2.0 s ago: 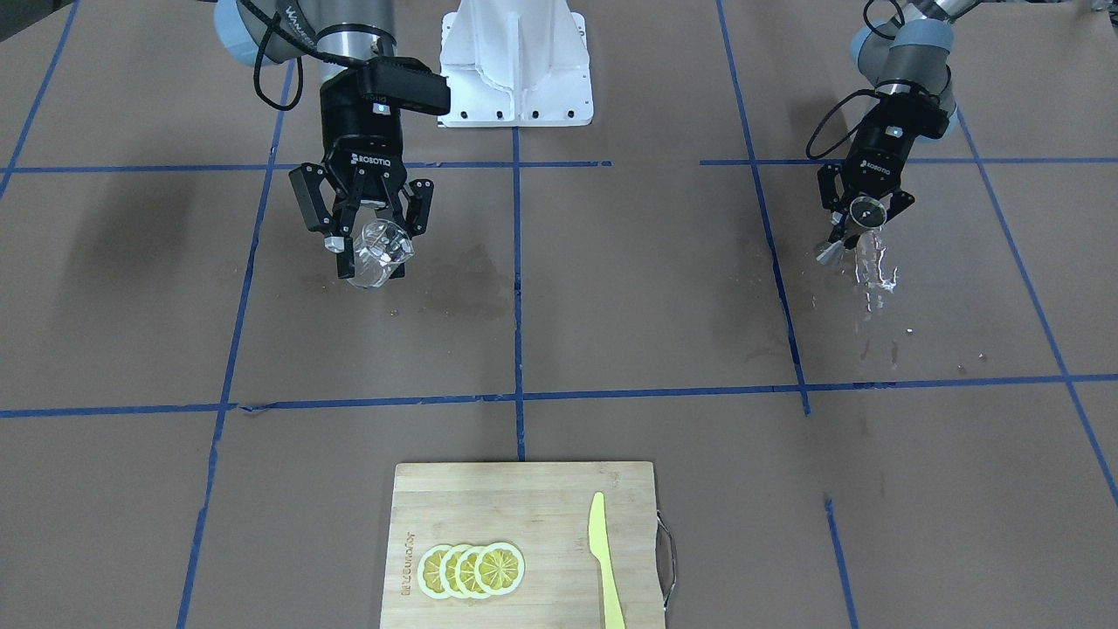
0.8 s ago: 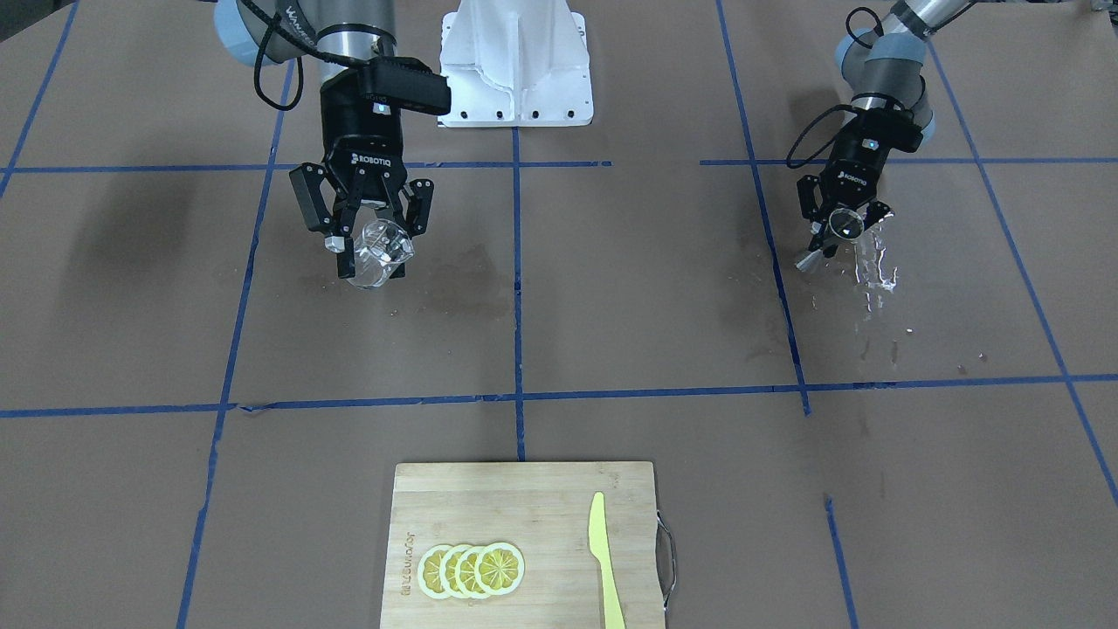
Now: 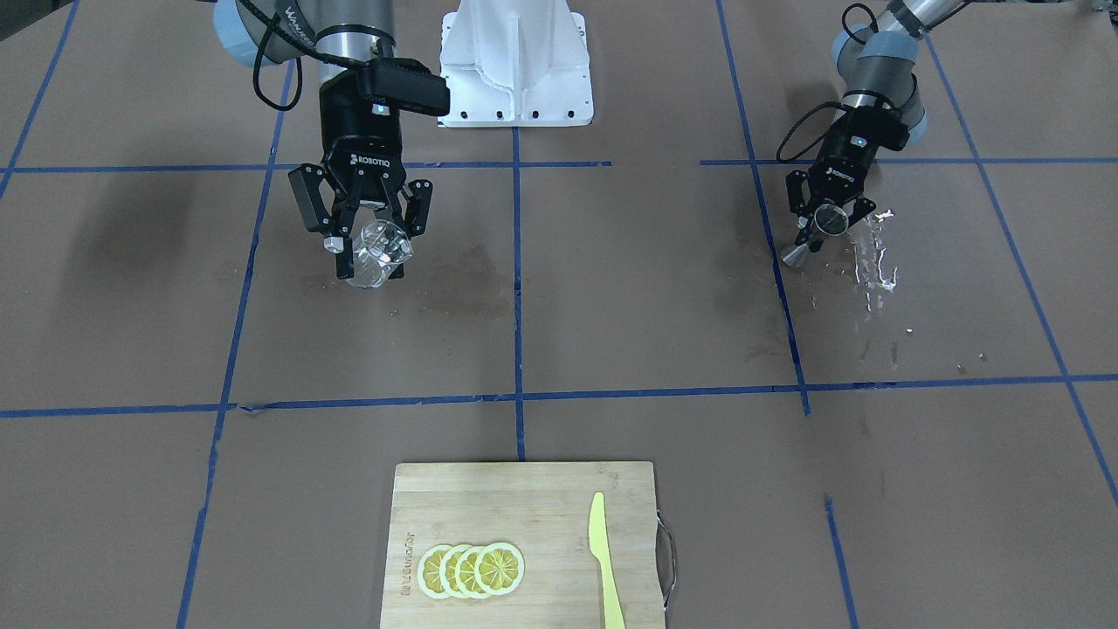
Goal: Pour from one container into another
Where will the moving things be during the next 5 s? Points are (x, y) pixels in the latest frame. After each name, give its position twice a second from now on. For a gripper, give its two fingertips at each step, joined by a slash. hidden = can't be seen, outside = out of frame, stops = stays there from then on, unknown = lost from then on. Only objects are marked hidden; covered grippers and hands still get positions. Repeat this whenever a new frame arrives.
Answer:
robot's left gripper: (812, 253)/(800, 248) (812, 254)/(799, 249) (810, 254)/(798, 249) (807, 255)/(795, 250) (802, 258)/(790, 253) (803, 258)/(789, 252) (811, 259)/(784, 248) (833, 255)/(779, 233) (842, 245)/(784, 223) (844, 234)/(784, 211) (849, 221)/(784, 194)

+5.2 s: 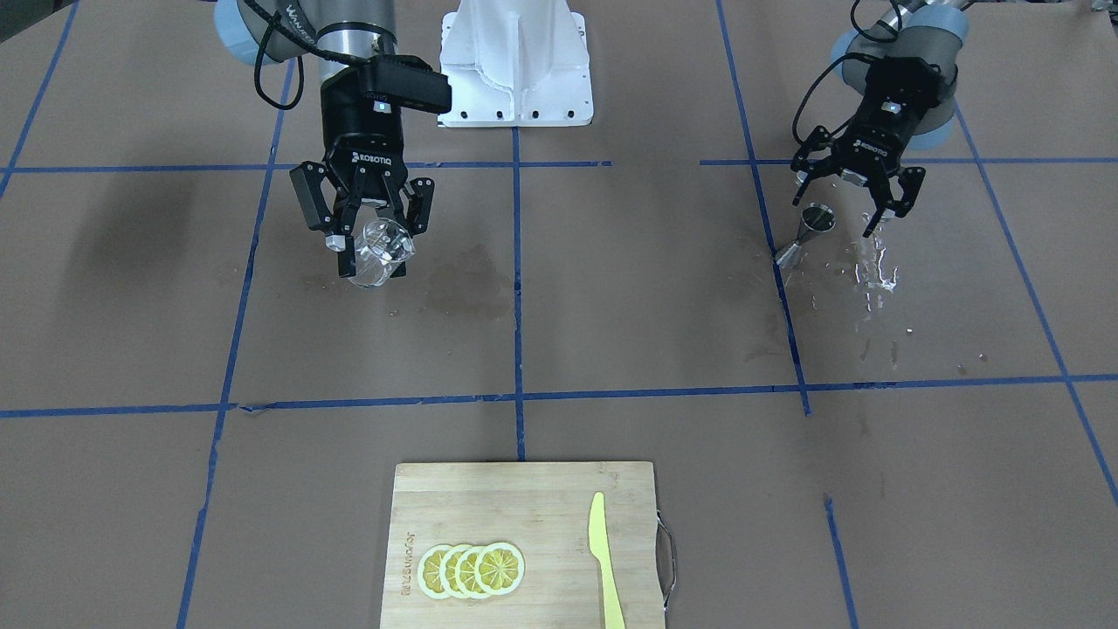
clear glass measuring cup: (379, 252) (379, 252) (379, 252) (379, 252) (379, 252) (379, 252) (379, 252) (363, 254) (343, 256) (288, 267) (227, 278)
robot's left gripper: (864, 235)/(798, 205) (948, 295)/(873, 264) (1111, 344)/(1015, 314) outside outside outside outside outside stops
robot's right gripper: (395, 289)/(351, 290) (394, 289)/(350, 291) (393, 290)/(349, 291) (392, 290)/(348, 291) (393, 290)/(349, 292) (393, 290)/(349, 291) (394, 290)/(350, 292) (400, 285)/(355, 287) (375, 290)/(327, 294) (305, 298)/(258, 302) (252, 307)/(209, 310)

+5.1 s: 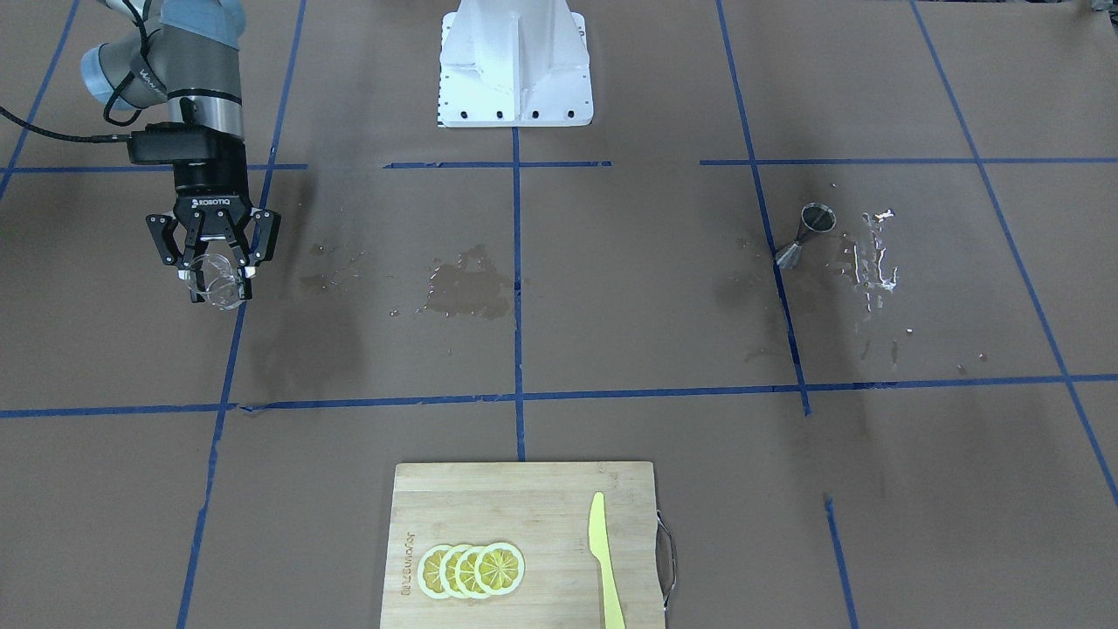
robot's right gripper: (246, 308)/(205, 310) (243, 298)/(206, 300) (247, 291)/(212, 293) (250, 289)/(215, 291) (247, 289)/(212, 292) (245, 290)/(210, 293) (263, 277)/(201, 285) (259, 268)/(195, 279) (255, 253)/(187, 269) (212, 298)/(139, 314) (85, 354)/(3, 369)

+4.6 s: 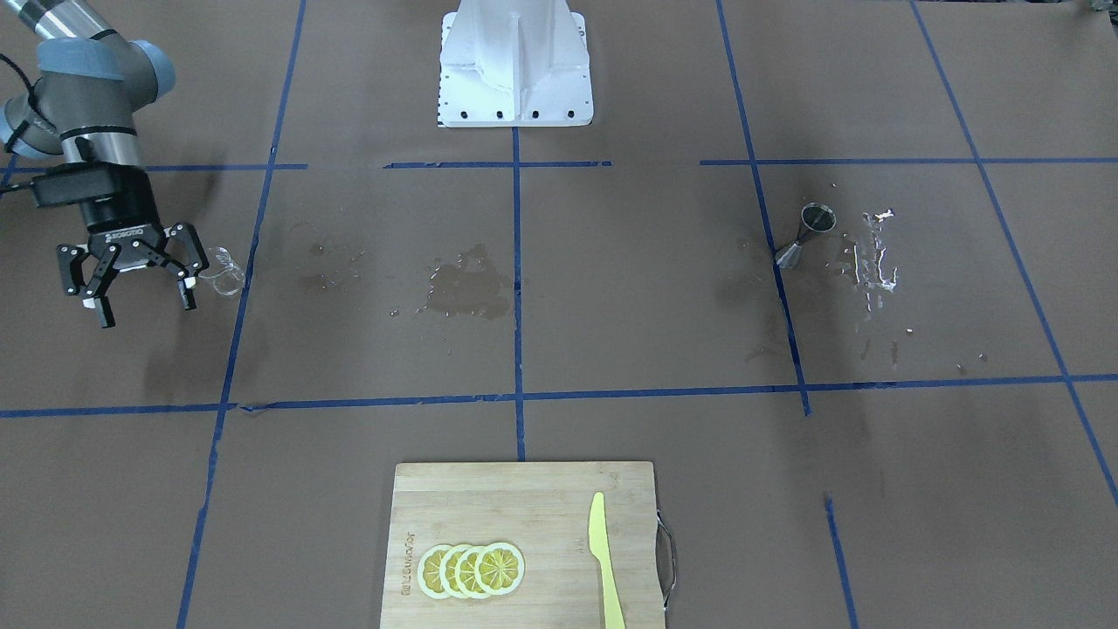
robot's right gripper: (191, 316)/(116, 333) (31, 354)/outside outside outside outside outside outside outside outside outside outside

